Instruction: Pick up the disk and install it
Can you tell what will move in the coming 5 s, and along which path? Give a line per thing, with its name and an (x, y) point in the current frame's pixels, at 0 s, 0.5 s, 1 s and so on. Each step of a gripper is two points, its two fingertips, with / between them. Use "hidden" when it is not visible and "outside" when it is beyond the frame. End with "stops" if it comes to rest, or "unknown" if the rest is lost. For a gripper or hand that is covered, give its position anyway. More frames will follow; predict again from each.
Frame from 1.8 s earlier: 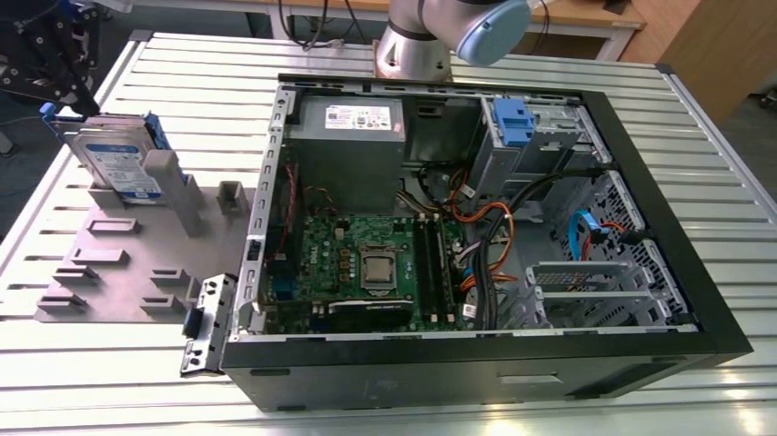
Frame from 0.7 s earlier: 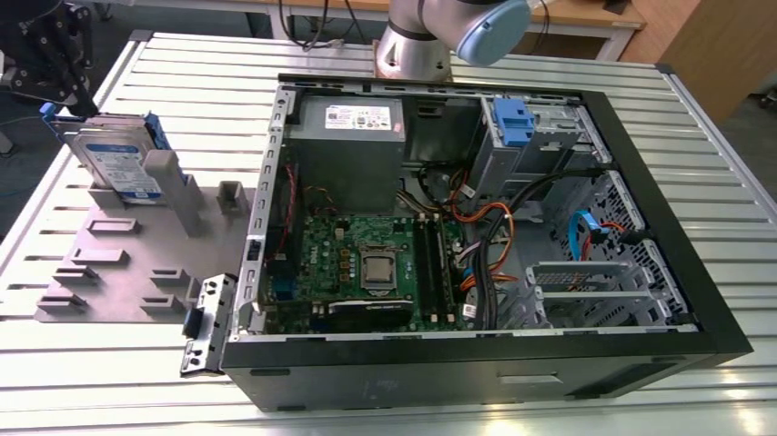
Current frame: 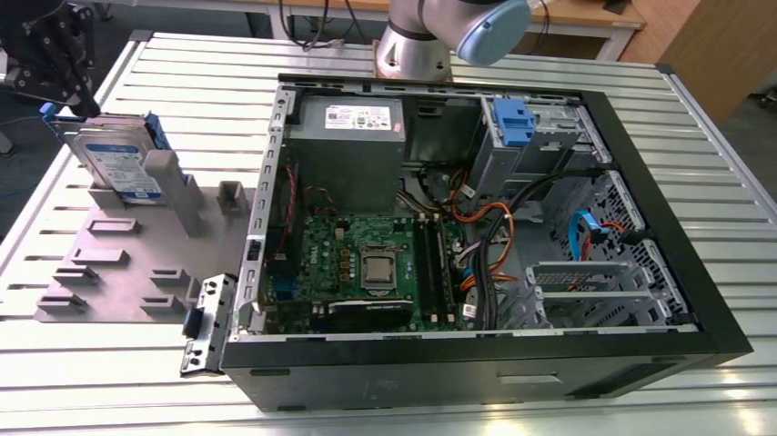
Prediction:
gripper: (93, 116)/(93, 116) (95, 116)/(95, 116) (95, 116)/(95, 116) (97, 116)/(97, 116) (99, 116)/(98, 117) (99, 116)/(98, 116) (102, 112)/(96, 121) (106, 106)/(91, 126) stops

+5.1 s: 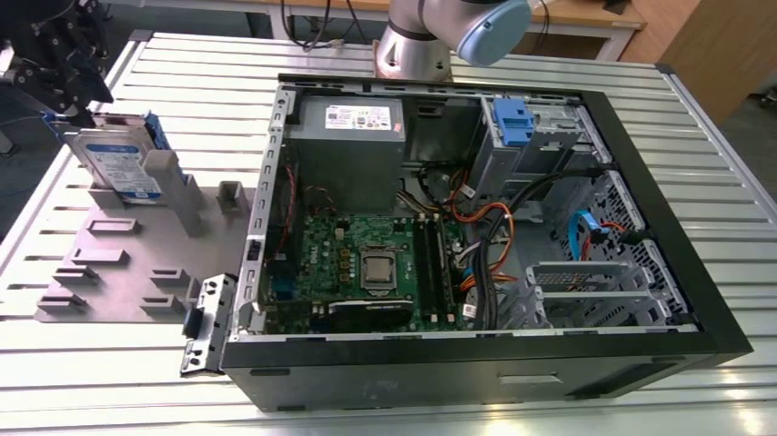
gripper: (107, 104)/(90, 127) (108, 106)/(91, 129) (111, 111)/(95, 134) (113, 116)/(98, 139) (117, 121)/(101, 144) stops

